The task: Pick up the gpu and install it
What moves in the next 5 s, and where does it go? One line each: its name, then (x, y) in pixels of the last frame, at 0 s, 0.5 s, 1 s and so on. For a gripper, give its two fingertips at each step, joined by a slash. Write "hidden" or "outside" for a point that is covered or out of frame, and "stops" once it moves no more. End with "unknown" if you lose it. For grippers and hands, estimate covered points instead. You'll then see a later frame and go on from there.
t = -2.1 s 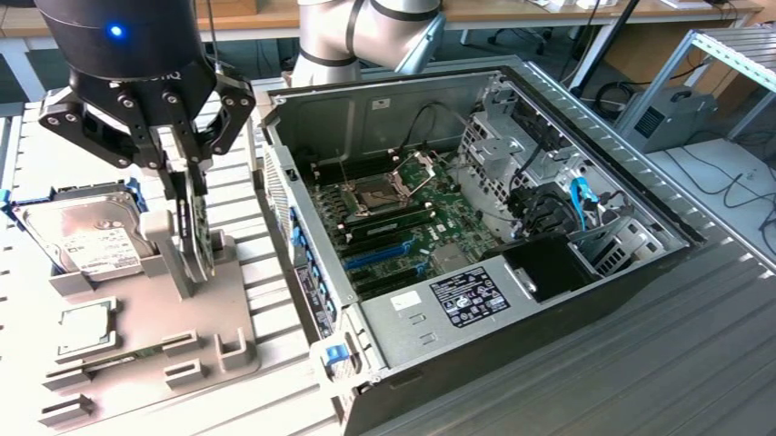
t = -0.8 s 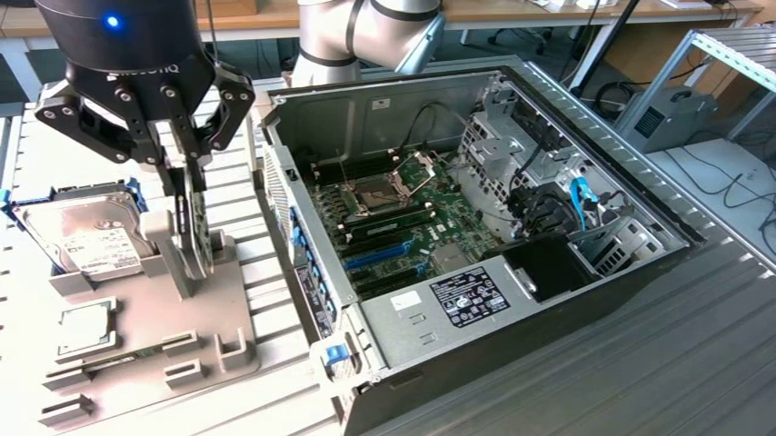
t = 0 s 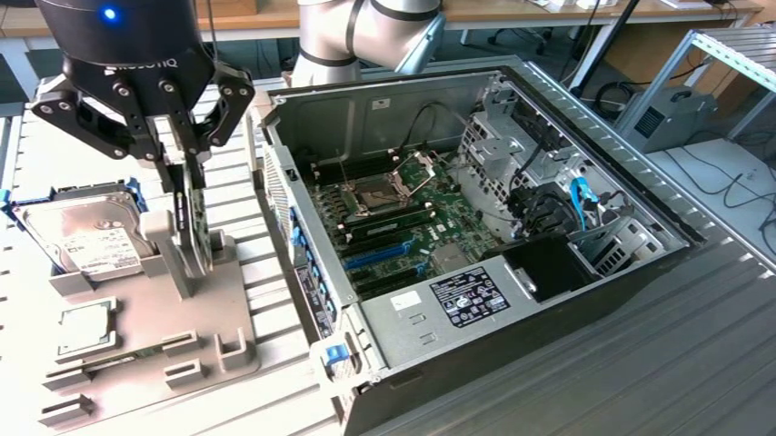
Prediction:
graphics card: (188, 206) (187, 203) (185, 200) (183, 196) (183, 195) stops
gripper: (197, 183)/(177, 186) (196, 180)/(176, 183) (195, 175)/(174, 178) (193, 169)/(172, 172) (193, 167)/(171, 170) stops

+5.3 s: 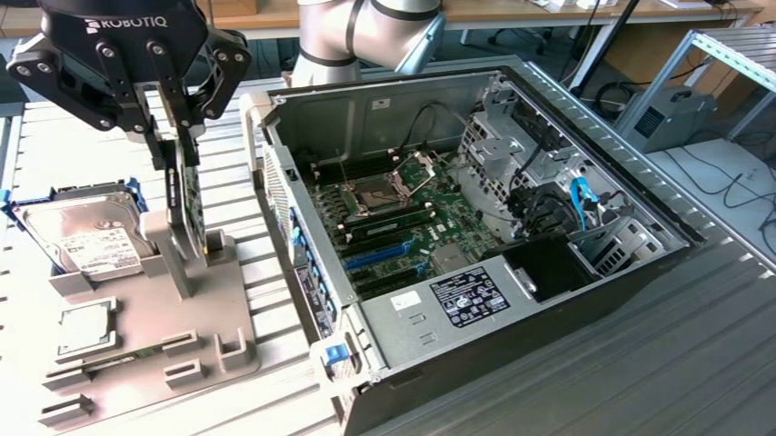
graphics card: (181, 189) (180, 188) (179, 187) (179, 186) (178, 184) (178, 183) (178, 183) (189, 177) (199, 172) (207, 168) (210, 166)
gripper: (191, 161)/(169, 164) (191, 160)/(169, 163) (190, 159)/(168, 162) (190, 156)/(167, 160) (189, 154)/(167, 157) (189, 153)/(166, 156) (189, 153)/(167, 156) (198, 151)/(176, 155) (208, 150)/(186, 153) (215, 149)/(193, 152) (218, 148)/(197, 151)

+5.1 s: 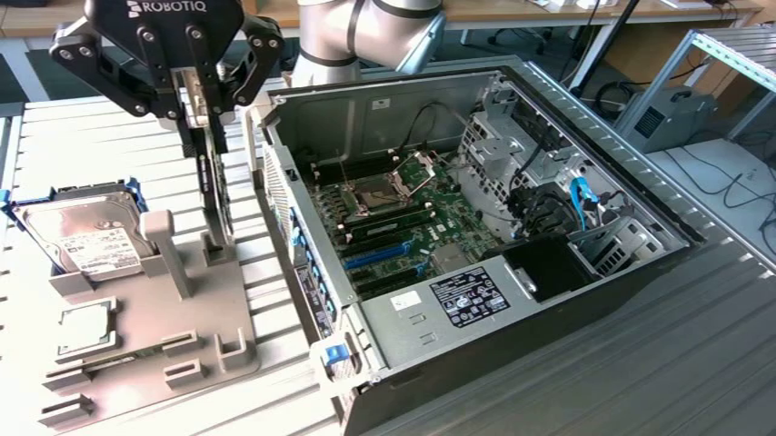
graphics card: (211, 166) (214, 165) (217, 164) (220, 164) (223, 163) (226, 162) (229, 161) (233, 160) (237, 159) (240, 159) (243, 159)
gripper: (219, 148)/(197, 151) (222, 148)/(200, 151) (224, 147)/(203, 150) (227, 147)/(205, 150) (230, 147)/(209, 150) (232, 146)/(211, 149) (235, 146)/(214, 149) (239, 145)/(218, 149) (243, 145)/(222, 148) (246, 144)/(226, 147) (250, 143)/(229, 146)

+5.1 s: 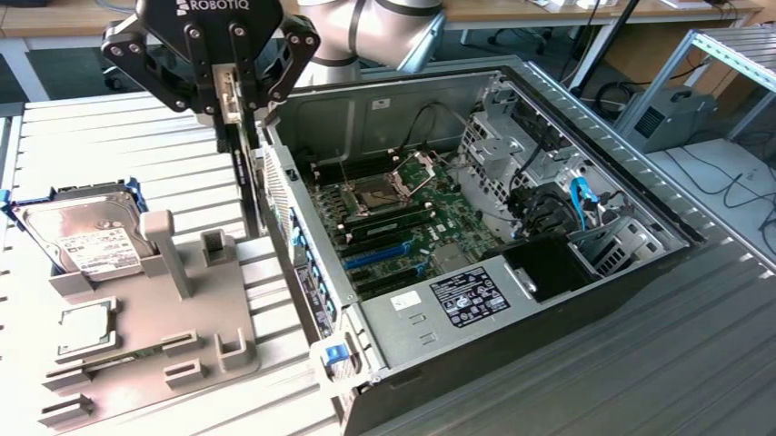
graphics card: (244, 159) (247, 158) (250, 157) (253, 156) (254, 156) (256, 156) (259, 155) (261, 155) stops
gripper: (250, 143)/(230, 146) (253, 143)/(233, 146) (257, 142)/(236, 145) (259, 142)/(239, 145) (261, 141)/(241, 144) (263, 141)/(244, 144) (265, 141)/(245, 143) (267, 140)/(248, 143) (270, 140)/(250, 143) stops

